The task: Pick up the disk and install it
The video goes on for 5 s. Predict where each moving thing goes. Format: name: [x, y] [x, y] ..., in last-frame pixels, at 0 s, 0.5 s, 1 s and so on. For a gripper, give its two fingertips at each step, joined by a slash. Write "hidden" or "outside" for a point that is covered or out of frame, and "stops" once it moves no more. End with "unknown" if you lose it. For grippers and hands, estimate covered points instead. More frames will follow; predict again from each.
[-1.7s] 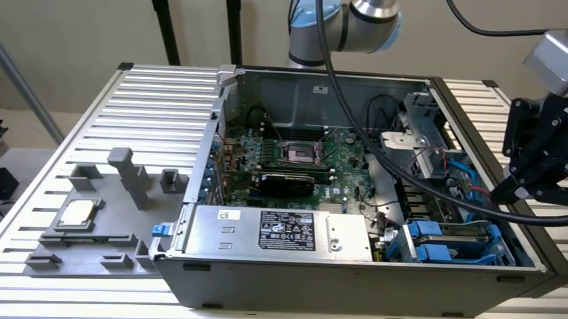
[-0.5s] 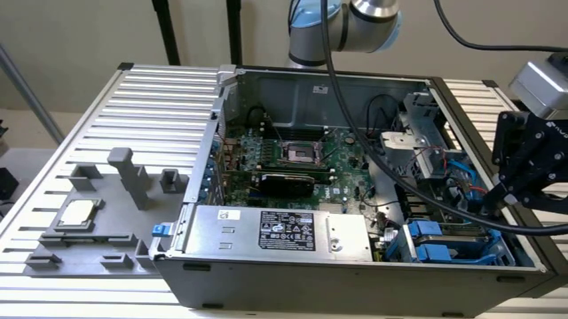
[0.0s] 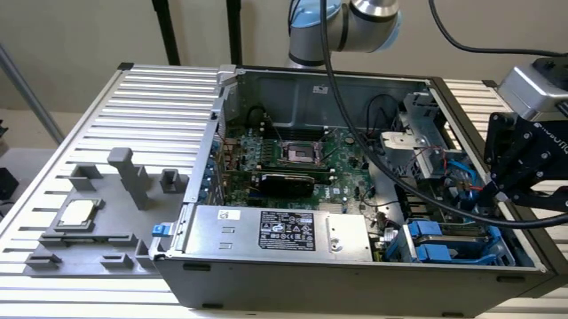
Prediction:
gripper: [483, 201]/[484, 201] [475, 198]/[476, 198] [470, 195]/[471, 196] [461, 187]/[472, 205] [453, 184]/[471, 210] [458, 195]/[477, 223] [465, 207]/[484, 236] [474, 210]/[494, 240] [484, 208]/[504, 238] [486, 206]/[507, 236] [487, 205]/[509, 235]

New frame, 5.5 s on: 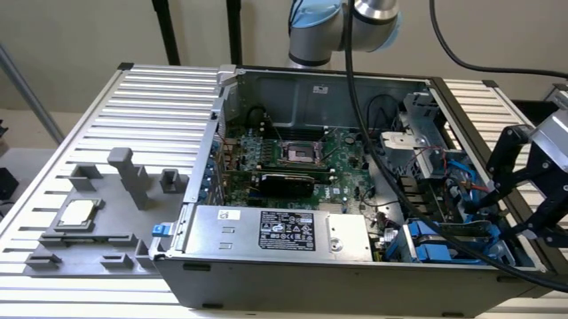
gripper: [487, 206]/[510, 235] [490, 210]/[508, 232] [491, 211]/[509, 231] [493, 214]/[506, 229] [495, 217]/[504, 227] [496, 220]/[501, 225] [496, 220]/[500, 224] [489, 219]/[494, 224] [478, 218]/[482, 223] [473, 218]/[478, 222] [473, 217]/[477, 222]

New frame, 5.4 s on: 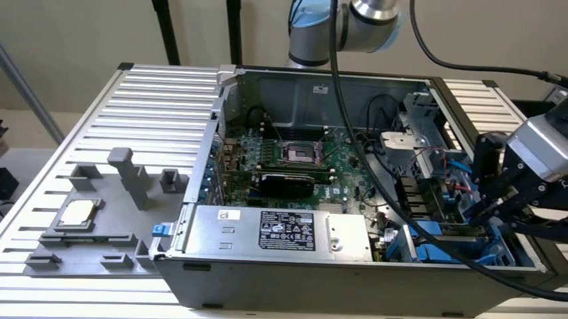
gripper: [474, 216]/[477, 221] [474, 216]/[477, 221] [471, 217]/[474, 222] [469, 218]/[472, 223] [465, 218]/[468, 223] [460, 218]/[462, 223] [463, 219]/[465, 224] stops

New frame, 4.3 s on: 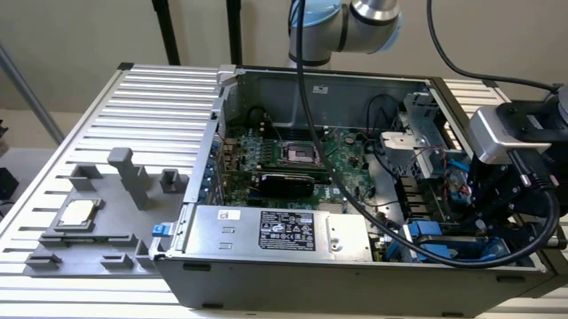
gripper: [467, 221]/[469, 226] [467, 221]/[469, 226] [466, 222]/[468, 227] [465, 223]/[467, 228] [465, 223]/[467, 228] [465, 224]/[467, 229] [465, 224]/[467, 229] [465, 224]/[467, 230] [466, 218]/[471, 230] [464, 214]/[468, 226] [450, 213]/[454, 225]

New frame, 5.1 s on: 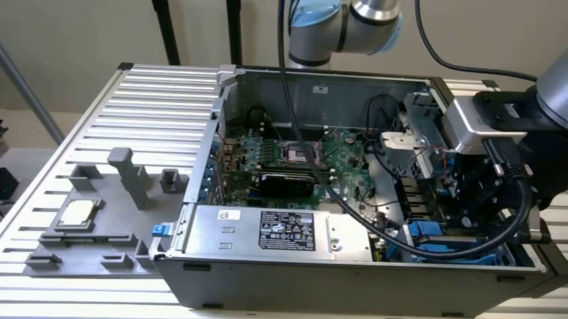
gripper: [446, 213]/[450, 225] [428, 212]/[432, 224] [423, 212]/[426, 224] [422, 212]/[426, 224] [422, 212]/[426, 224] [427, 209]/[431, 220] [444, 197]/[449, 209] [460, 184]/[465, 196] [465, 176]/[470, 188] [462, 173]/[467, 184] [458, 166]/[468, 187]

